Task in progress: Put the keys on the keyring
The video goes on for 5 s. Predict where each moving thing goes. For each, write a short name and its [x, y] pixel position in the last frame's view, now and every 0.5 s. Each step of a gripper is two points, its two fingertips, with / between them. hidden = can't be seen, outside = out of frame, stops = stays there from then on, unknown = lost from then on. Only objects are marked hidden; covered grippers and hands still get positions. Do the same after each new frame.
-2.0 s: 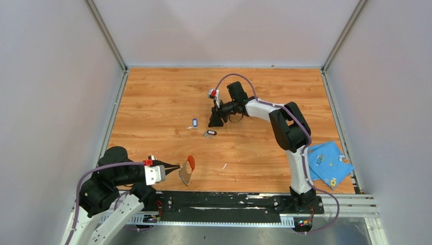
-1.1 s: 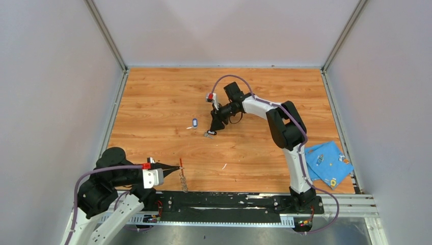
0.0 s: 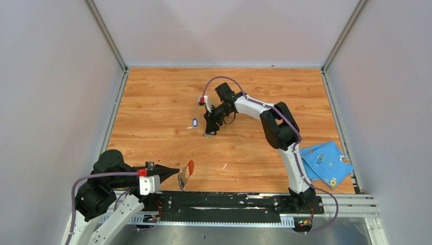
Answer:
key with black tag: [210, 133] [210, 133] [210, 134] [210, 134] [211, 136] [213, 145] [215, 156] [214, 163] [207, 162] stops
robot's right gripper: [206, 133]/[206, 127] [204, 132]/[205, 126] [204, 132]/[205, 126] [204, 134]/[206, 128] [205, 135]/[205, 134] [205, 131]/[205, 131] [210, 153]/[210, 153] [209, 158]/[209, 158] [205, 159]/[207, 153] [207, 159]/[210, 152] [212, 162]/[214, 158]

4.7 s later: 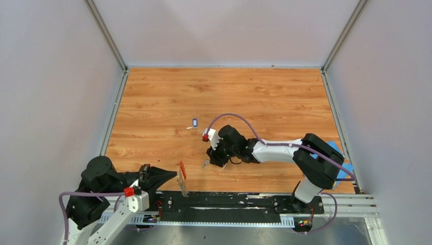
robot's right gripper: [210, 162]/[213, 156] [211, 159]/[213, 156] [210, 161]/[211, 158] [210, 162]/[212, 159] [211, 161]/[211, 160] [210, 161]/[211, 160] [210, 160]/[210, 160] [209, 160]/[209, 160] [206, 157]/[206, 157] [198, 168]/[198, 168] [193, 177]/[193, 177]

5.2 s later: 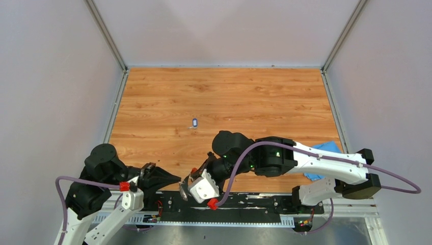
robot's left gripper: [181, 180]/[181, 180] [181, 179]/[181, 179] [181, 179]/[181, 179] [181, 178]/[181, 178] [182, 178]/[182, 178] [182, 177]/[182, 177] [182, 177]/[182, 177] [182, 176]/[182, 176] [182, 173]/[182, 173] [182, 170]/[182, 170] [182, 160]/[182, 160]
robot's right gripper: [192, 176]/[192, 176] [189, 176]/[189, 176] [189, 178]/[189, 178] [188, 179]/[188, 179] [187, 178]/[187, 178] [185, 178]/[185, 178] [183, 177]/[183, 177] [180, 174]/[180, 174] [179, 171]/[179, 171] [176, 167]/[175, 166] [175, 159]/[174, 155]

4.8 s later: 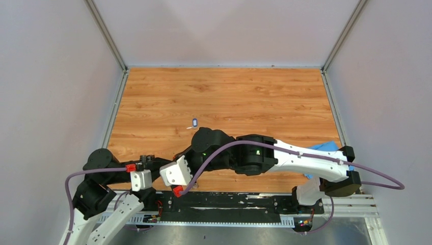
robot's left gripper: [182, 163]/[182, 163] [183, 157]/[183, 157] [183, 160]/[183, 160] [182, 158]/[182, 158] [182, 156]/[182, 156] [181, 151]/[181, 151] [181, 151]/[181, 151] [181, 150]/[181, 150] [181, 150]/[181, 150] [180, 152]/[181, 156] [178, 144]/[182, 157]
robot's right gripper: [176, 161]/[174, 157] [174, 157]/[172, 152] [174, 161]/[172, 155] [176, 158]/[171, 146] [183, 154]/[179, 140] [186, 156]/[183, 146] [183, 153]/[181, 146] [181, 152]/[180, 148] [181, 149]/[181, 149] [189, 151]/[189, 151] [188, 154]/[188, 154]

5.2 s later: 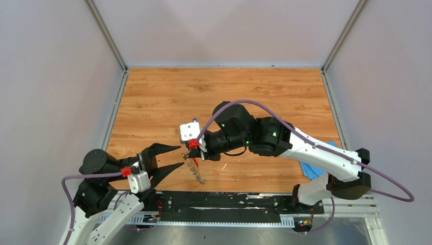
metal keyring holder with red handle: [195, 169] [190, 169] [188, 168] [189, 166] [190, 166] [187, 165] [187, 167] [189, 170] [189, 172] [192, 172] [194, 171]
robot's left gripper: [181, 147]/[184, 162] [185, 155]/[185, 158] [182, 158]/[182, 158] [182, 157]/[183, 170] [183, 151]/[184, 159] [183, 154]/[183, 155] [184, 154]/[184, 156] [185, 154]/[186, 159] [186, 156]/[186, 158] [185, 154]/[185, 154] [186, 154]/[186, 154]
robot's right gripper: [188, 156]/[188, 156] [186, 157]/[186, 157] [186, 158]/[186, 158] [186, 154]/[186, 154] [184, 154]/[184, 154] [184, 154]/[184, 154] [183, 156]/[183, 156] [184, 156]/[184, 156] [184, 156]/[184, 156] [185, 156]/[184, 155] [182, 151]/[181, 144]

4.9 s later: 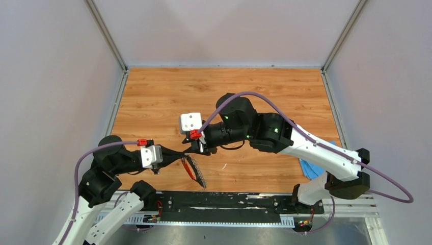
metal keyring holder with red handle: [194, 171] [194, 171] [194, 171] [193, 168] [187, 164] [191, 166] [192, 165] [193, 165] [191, 168] [190, 169] [192, 166]
robot's left gripper: [186, 154]/[186, 154] [186, 155]/[186, 155] [186, 155]/[186, 155] [186, 155]/[186, 155] [185, 155]/[185, 155] [184, 155]/[184, 155] [183, 153]/[184, 160] [183, 152]/[184, 158] [183, 157]/[183, 157] [183, 157]/[183, 162] [185, 153]/[186, 162]
robot's right gripper: [183, 151]/[182, 144] [185, 155]/[184, 151] stops

